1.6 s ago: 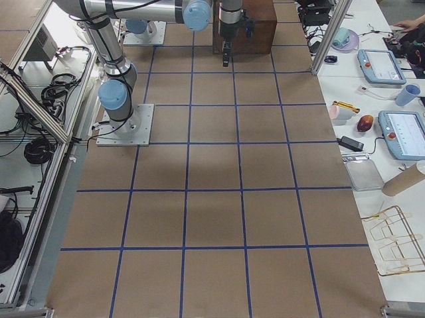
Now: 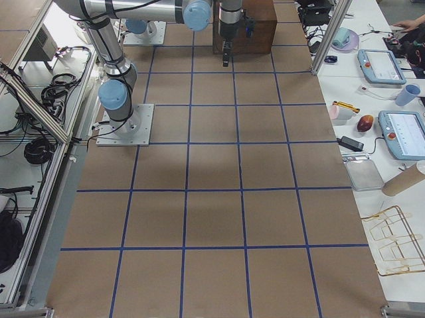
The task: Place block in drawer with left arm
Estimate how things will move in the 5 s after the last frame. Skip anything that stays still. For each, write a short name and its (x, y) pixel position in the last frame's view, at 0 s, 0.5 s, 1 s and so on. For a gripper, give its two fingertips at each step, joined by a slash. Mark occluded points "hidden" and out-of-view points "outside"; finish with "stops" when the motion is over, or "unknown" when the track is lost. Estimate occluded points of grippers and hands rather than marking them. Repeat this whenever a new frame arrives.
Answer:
robot's left gripper: outside outside outside outside outside outside outside (234, 1)/(235, 3) stops

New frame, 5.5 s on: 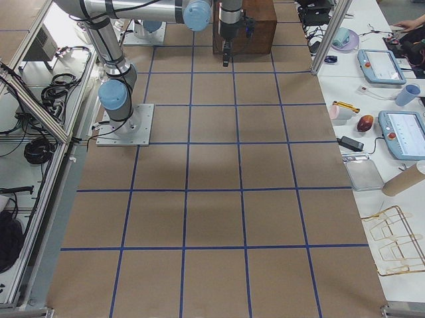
robot's left gripper: (233, 2)/(234, 3) (233, 0)/(234, 2) outside outside outside outside outside outside outside stops

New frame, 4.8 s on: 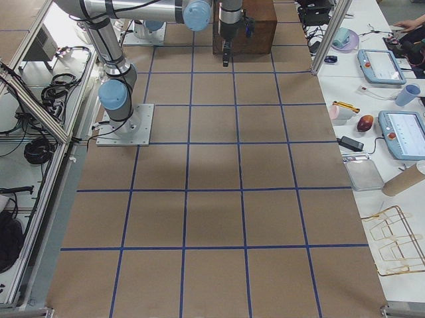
robot's left gripper: outside outside outside outside outside outside outside/(240, 0) outside/(239, 1) outside outside outside

